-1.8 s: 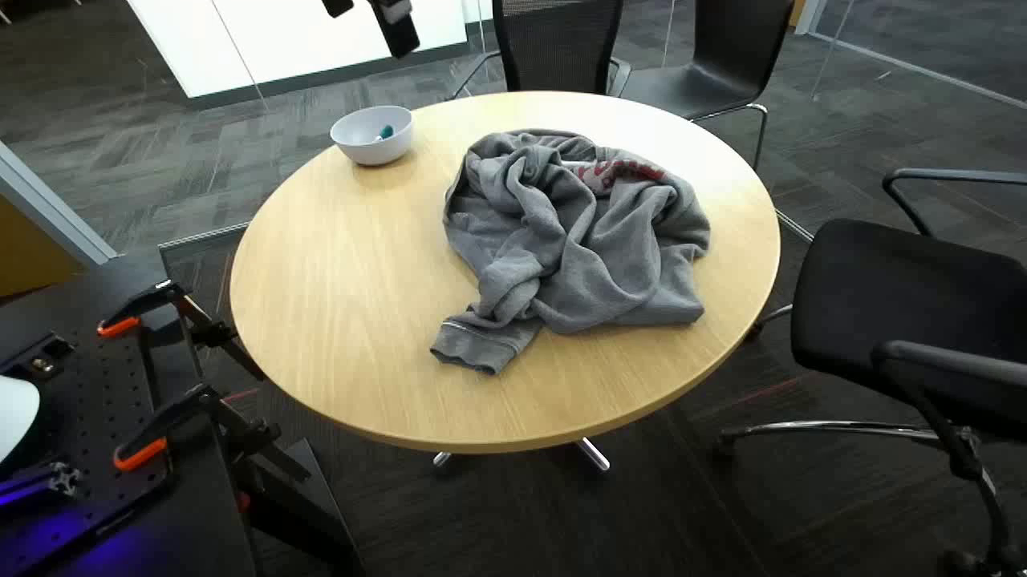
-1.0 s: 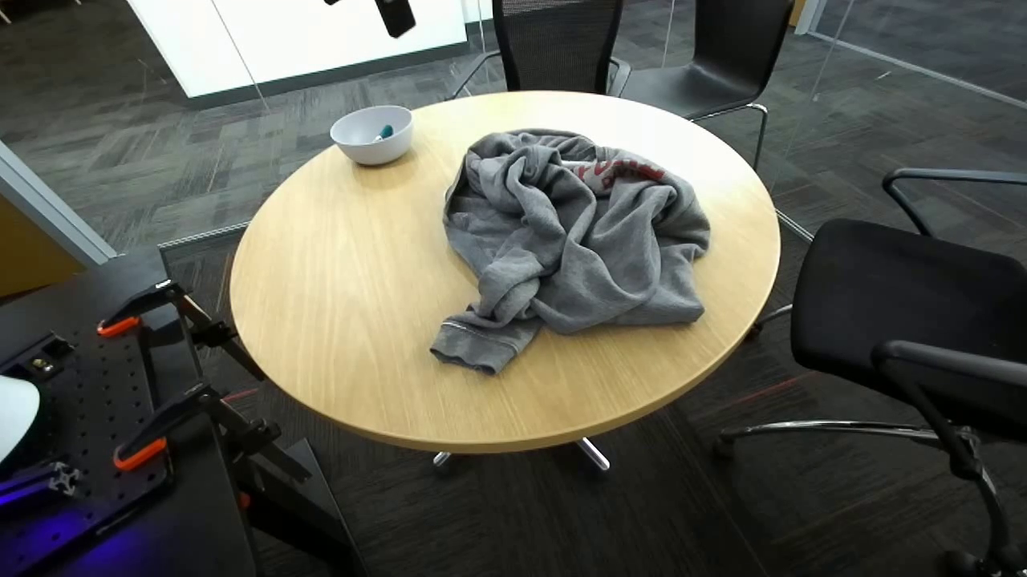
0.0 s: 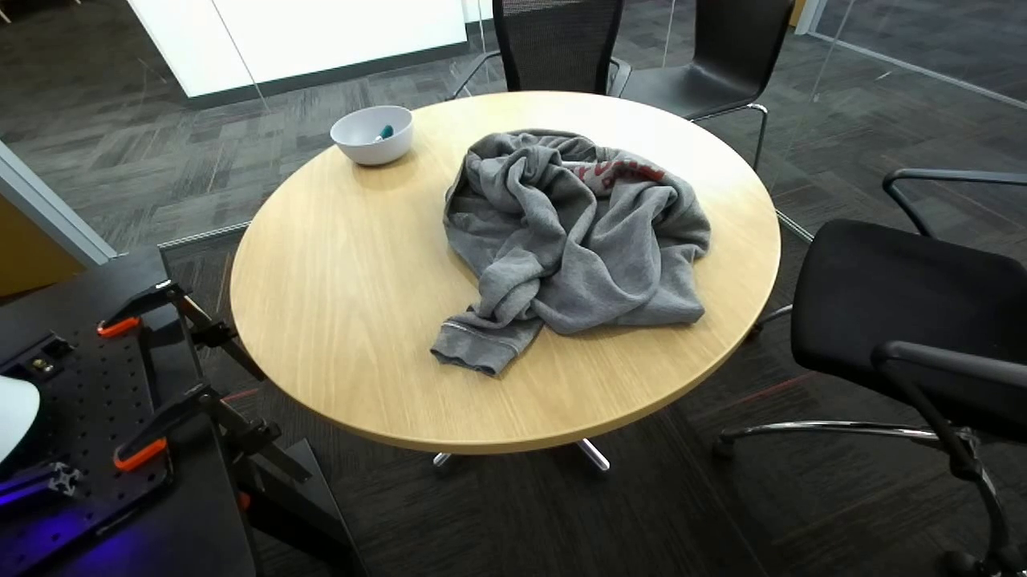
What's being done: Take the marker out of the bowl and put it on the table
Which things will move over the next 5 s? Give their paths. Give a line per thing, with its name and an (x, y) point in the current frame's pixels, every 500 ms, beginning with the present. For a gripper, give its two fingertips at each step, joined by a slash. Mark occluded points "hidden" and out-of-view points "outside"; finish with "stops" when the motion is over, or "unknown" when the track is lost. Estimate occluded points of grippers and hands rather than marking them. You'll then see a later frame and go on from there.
gripper: outside outside outside/(290, 0) (342, 23)/(296, 27) (342, 74)/(298, 76) (343, 81)/(299, 82) (344, 89)/(300, 90) (353, 93)/(311, 97) (362, 102)/(321, 108) (373, 115)/(333, 119) (384, 125)/(345, 129)

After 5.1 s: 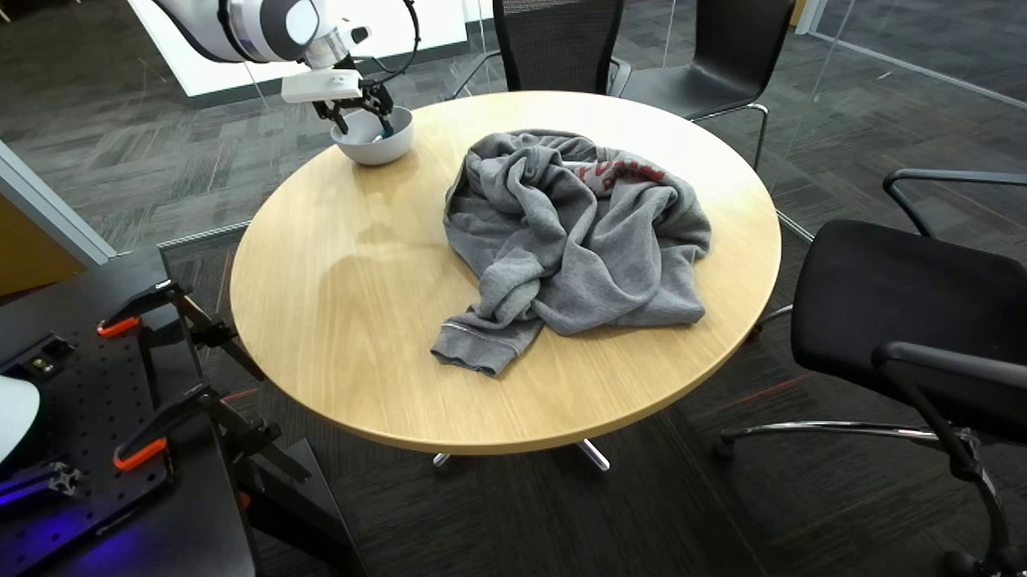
green marker: (374, 143) (374, 143) (375, 143) (376, 132) (374, 106) (364, 94) (354, 104) (352, 144) (360, 174) (368, 190) (376, 199)
gripper: (386, 127)/(348, 131) (391, 135)/(356, 138) (385, 142)/(372, 143) (385, 136)/(377, 137) (384, 102)/(377, 103) (377, 75)/(370, 77) (364, 100)/(357, 101) (365, 143)/(358, 143) (375, 174)/(368, 173) (380, 187)/(373, 186) (386, 191)/(377, 189)

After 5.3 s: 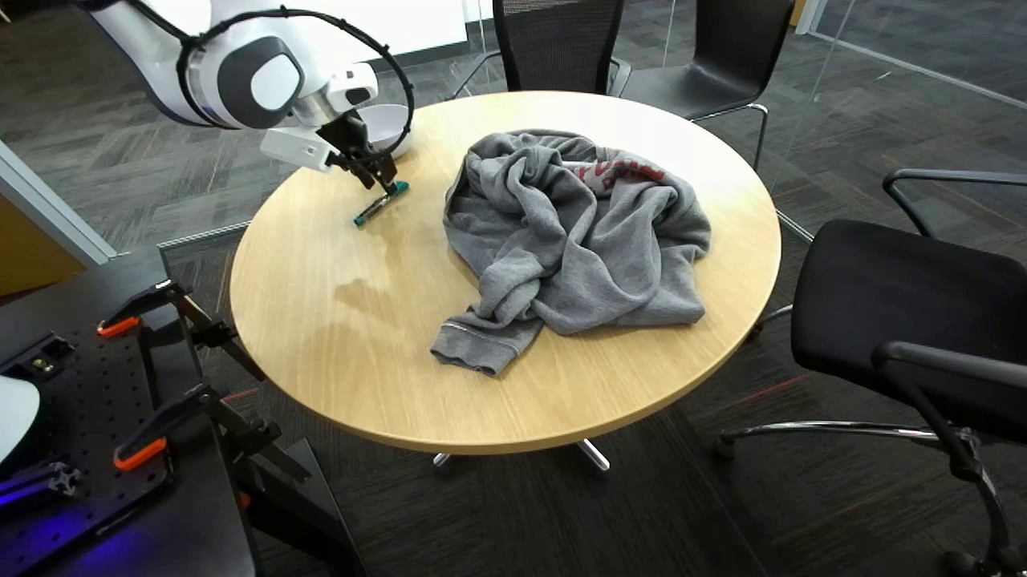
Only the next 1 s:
gripper: (392, 191)/(372, 185) (401, 182)/(366, 173) (397, 147)/(362, 141)

